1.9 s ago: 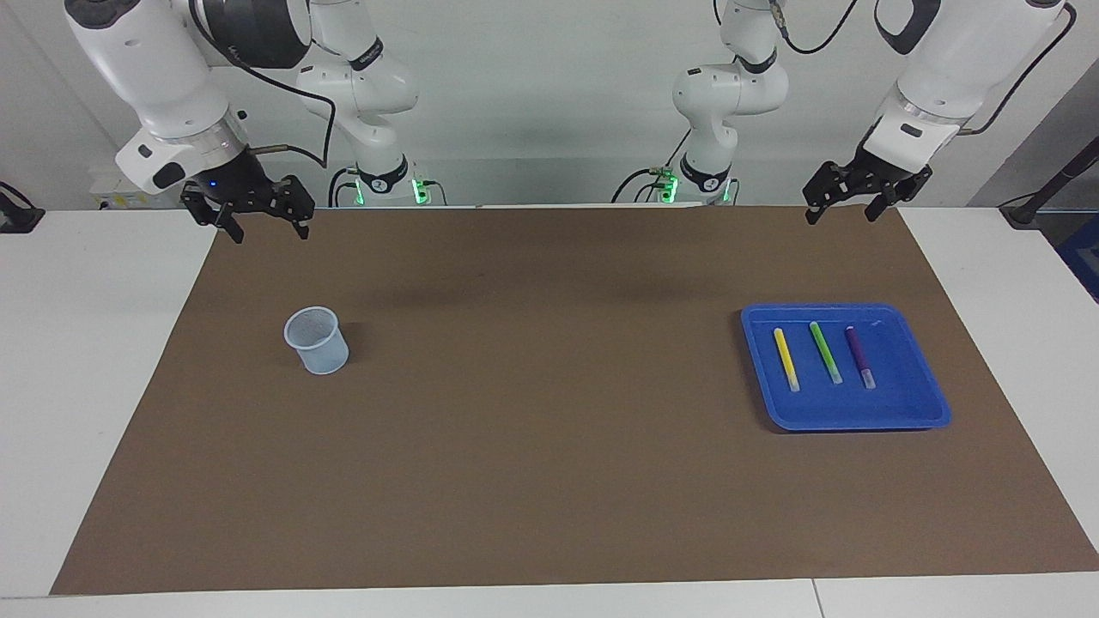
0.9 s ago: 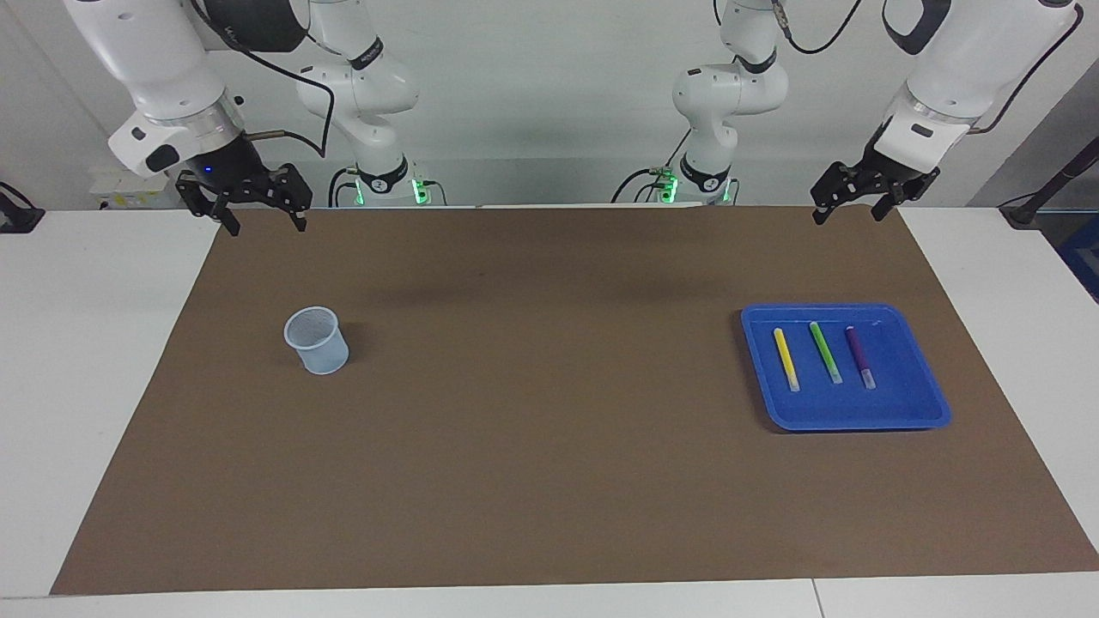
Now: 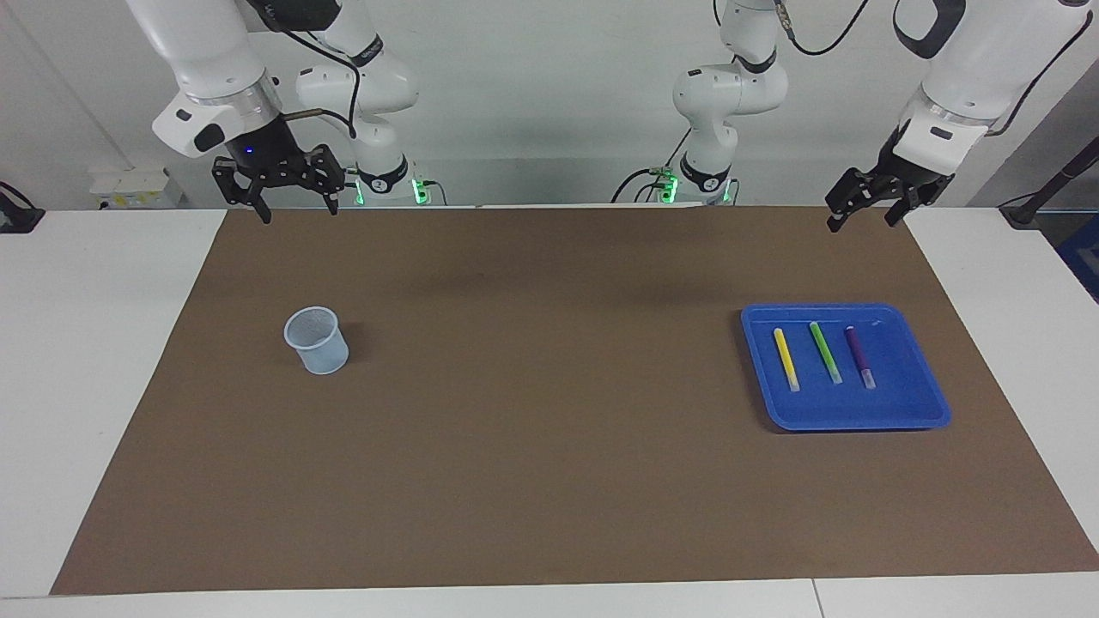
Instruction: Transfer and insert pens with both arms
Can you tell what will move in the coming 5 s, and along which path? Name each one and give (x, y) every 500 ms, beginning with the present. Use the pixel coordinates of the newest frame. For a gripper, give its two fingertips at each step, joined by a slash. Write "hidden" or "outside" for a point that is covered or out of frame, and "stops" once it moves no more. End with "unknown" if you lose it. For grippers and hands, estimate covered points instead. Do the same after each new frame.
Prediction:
robot's left gripper: (836, 227)/(889, 221) (826, 252)/(877, 246) (811, 296)/(859, 291) (798, 335)/(841, 331) (789, 359)/(831, 356) (782, 362)/(821, 360) (779, 367)/(815, 365) (779, 371)/(810, 370) (785, 372)/(805, 370) (781, 372)/(791, 372) (782, 372)/(789, 372)
robot's right gripper: (272, 219)/(333, 212) (315, 222)/(373, 207) (330, 221)/(386, 203) (339, 223)/(395, 210) (379, 226)/(426, 222) (424, 239)/(469, 238) (446, 233)/(486, 233) (465, 231)/(502, 235) (482, 231)/(518, 234) (498, 233)/(533, 238) (525, 237)/(559, 243)

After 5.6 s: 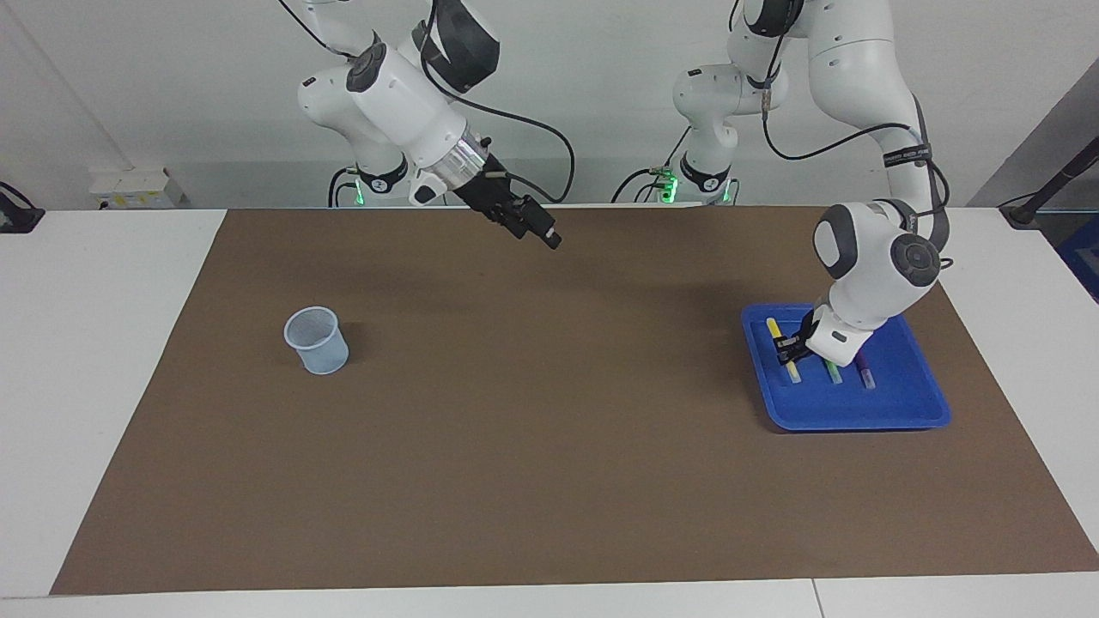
yellow pen: (783, 350) (788, 331) (780, 316) (751, 299) (715, 286) (685, 273) (664, 261) stops
robot's left gripper: (783, 363)/(791, 362) (800, 345)/(807, 342) (790, 327)/(792, 321) (757, 306)/(757, 299) (701, 293)/(701, 286) (690, 282)/(690, 274) (673, 271)/(672, 264) stops
robot's right gripper: (526, 236)/(557, 245) (531, 234)/(560, 246) (537, 230)/(564, 244) (537, 231)/(565, 244) (534, 238)/(569, 241) (530, 246)/(570, 241) (542, 244)/(584, 231) (593, 243)/(634, 228) (609, 251)/(646, 239) (626, 253)/(655, 244) (636, 248)/(660, 240)

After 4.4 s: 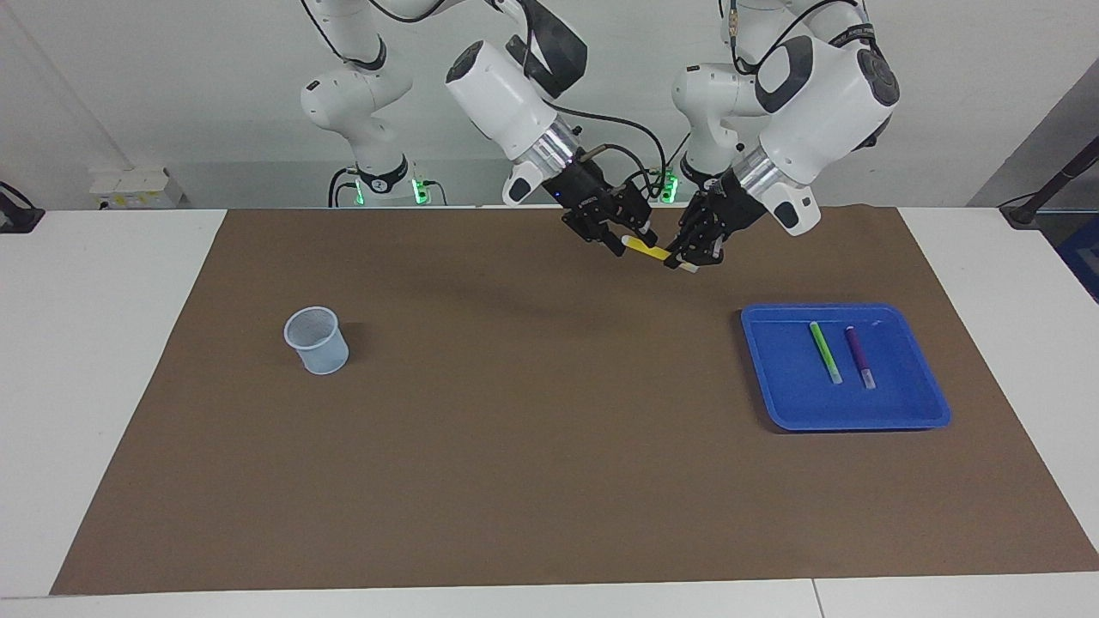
yellow pen: (659, 254) (659, 254) (660, 253) (661, 252) (660, 253) (658, 255) (656, 256) (647, 260) (558, 282) (451, 272) (373, 286)
robot's left gripper: (670, 265)/(670, 257) (670, 265)/(669, 257) (671, 264)/(670, 256) (671, 263)/(670, 256) (671, 263)/(670, 256) (670, 267)/(668, 248) (675, 272)/(671, 237) (690, 275)/(691, 238) (740, 270)/(756, 253) (780, 276)/(809, 268) (802, 313)/(830, 309)
robot's right gripper: (624, 253)/(655, 244) (634, 248)/(660, 240) (639, 248)/(657, 243) (645, 246)/(654, 244) (645, 246)/(654, 244) (642, 250)/(651, 248) (642, 251)/(651, 248) (635, 253)/(644, 250) (550, 285)/(560, 281) (425, 262)/(436, 258) (341, 263)/(351, 258)

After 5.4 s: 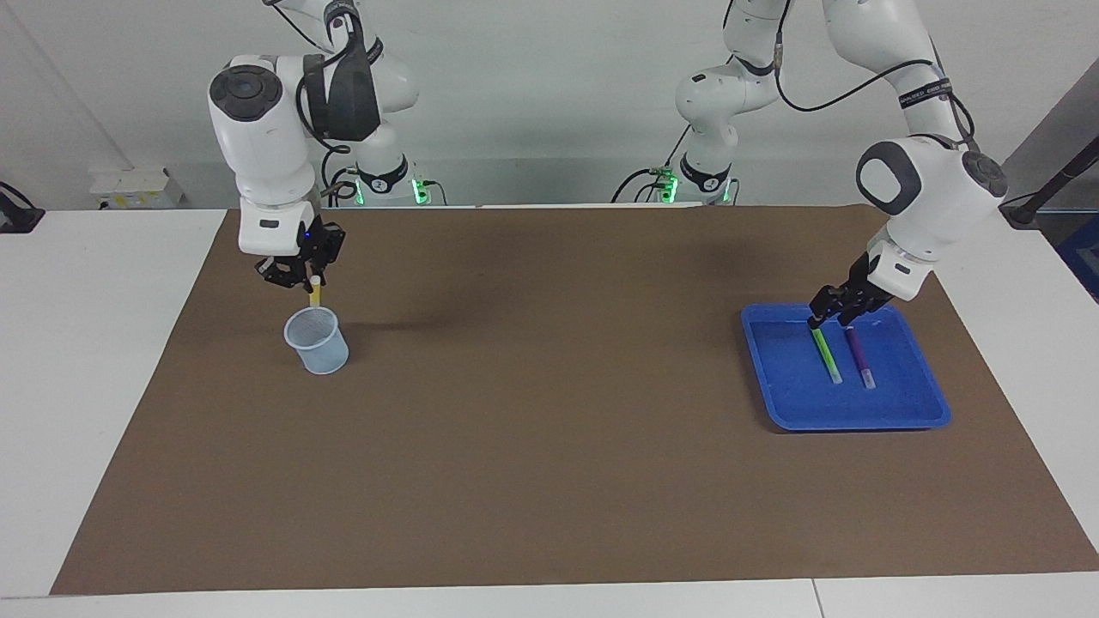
yellow pen: (314, 297) (303, 316) (315, 329) (321, 341) stops
green pen: (826, 352) (826, 352) (826, 352) (826, 352) (826, 352) (827, 352) (830, 348) (833, 339) (822, 327) (792, 313) (755, 294)
robot's left gripper: (814, 327)/(842, 324) (819, 353)/(851, 349) (816, 362)/(848, 358) (817, 362)/(847, 360) (816, 363)/(843, 361) (827, 363)/(837, 362) (827, 362)/(834, 361) (838, 349)/(845, 348) (826, 338)/(831, 334) (798, 323)/(798, 317) (745, 296)/(743, 289)
robot's right gripper: (310, 290)/(320, 284) (296, 308)/(306, 302) (311, 318)/(320, 312) (292, 310)/(330, 286) (332, 283)/(381, 260) (406, 258)/(453, 252) (422, 255)/(465, 255) (431, 255)/(472, 258) (440, 255)/(479, 260) (445, 268)/(480, 275) (452, 269)/(484, 278)

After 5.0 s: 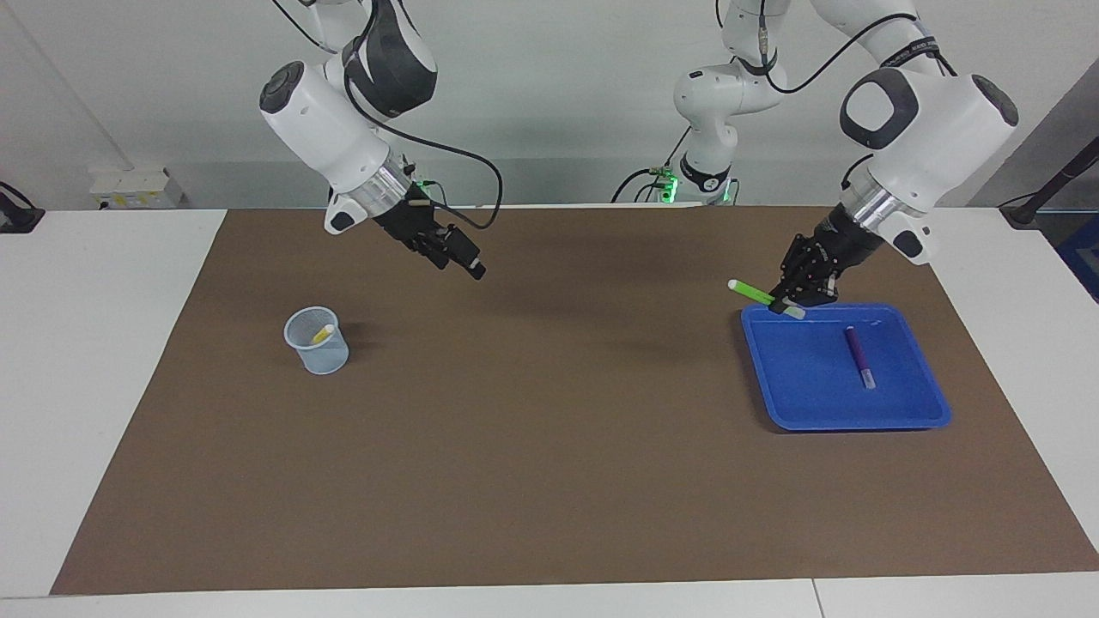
green pen: (766, 299) (694, 265) (662, 253) (653, 251) stops
robot's left gripper: (751, 299)/(748, 292) (692, 270)/(690, 263) (662, 260)/(660, 253) stops
robot's right gripper: (450, 269)/(482, 278) (465, 267)/(495, 278) (500, 264)/(526, 276) (577, 229)/(609, 232) (599, 225)/(630, 225) (616, 242)/(641, 242) (632, 235)/(651, 235) (630, 241)/(646, 241) stops

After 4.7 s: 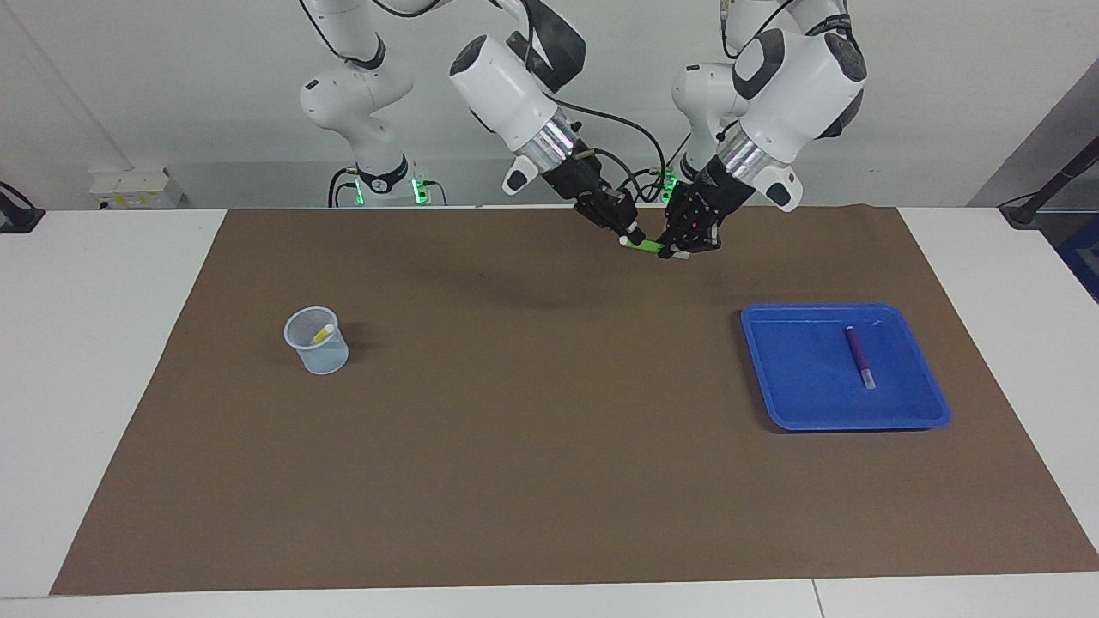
green pen: (654, 247) (654, 247) (655, 247) (655, 247) (651, 249) (639, 252) (556, 254) (443, 246) (379, 260) (326, 288) (318, 309)
robot's left gripper: (664, 256)/(661, 249) (664, 256)/(661, 249) (665, 255)/(662, 248) (665, 256)/(662, 247) (675, 262)/(660, 227) (676, 262)/(660, 225) (698, 249)/(707, 223) (767, 251)/(787, 238) (810, 272)/(841, 266) (836, 307)/(870, 303) (850, 336)/(887, 335)
robot's right gripper: (636, 242)/(642, 242) (636, 242)/(642, 242) (637, 242)/(643, 242) (636, 242)/(642, 242) (634, 244)/(640, 244) (622, 249)/(629, 248) (545, 255)/(554, 254) (444, 249)/(454, 246) (382, 261)/(390, 256) (328, 287)/(336, 280) (321, 305)/(329, 298)

